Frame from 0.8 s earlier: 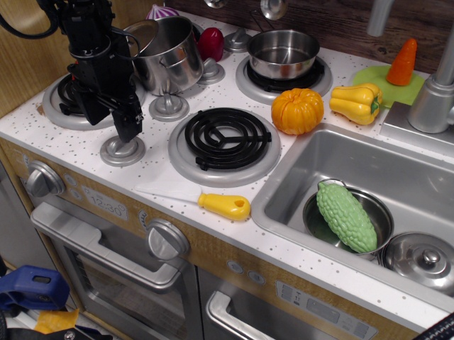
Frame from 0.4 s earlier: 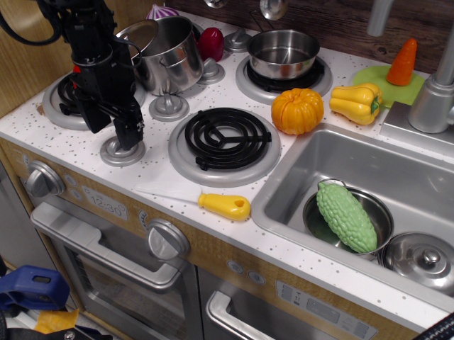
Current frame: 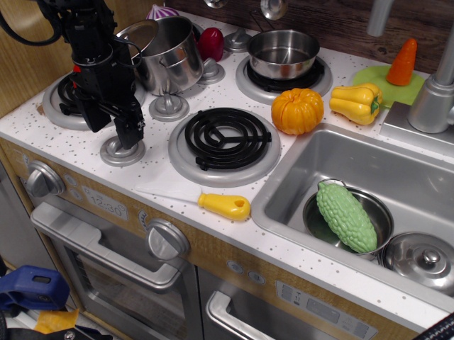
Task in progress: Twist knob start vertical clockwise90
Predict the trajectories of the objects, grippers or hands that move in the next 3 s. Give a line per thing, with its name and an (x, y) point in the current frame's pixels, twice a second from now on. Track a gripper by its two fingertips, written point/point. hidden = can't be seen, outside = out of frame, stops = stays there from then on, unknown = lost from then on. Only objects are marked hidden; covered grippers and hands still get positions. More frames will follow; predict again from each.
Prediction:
black robot gripper: (96, 131)/(128, 148) (102, 139)/(125, 152) (109, 144)/(122, 152) (117, 145)/(120, 151) (120, 145)/(118, 151) (123, 144)/(116, 150) (126, 144)/(114, 149)

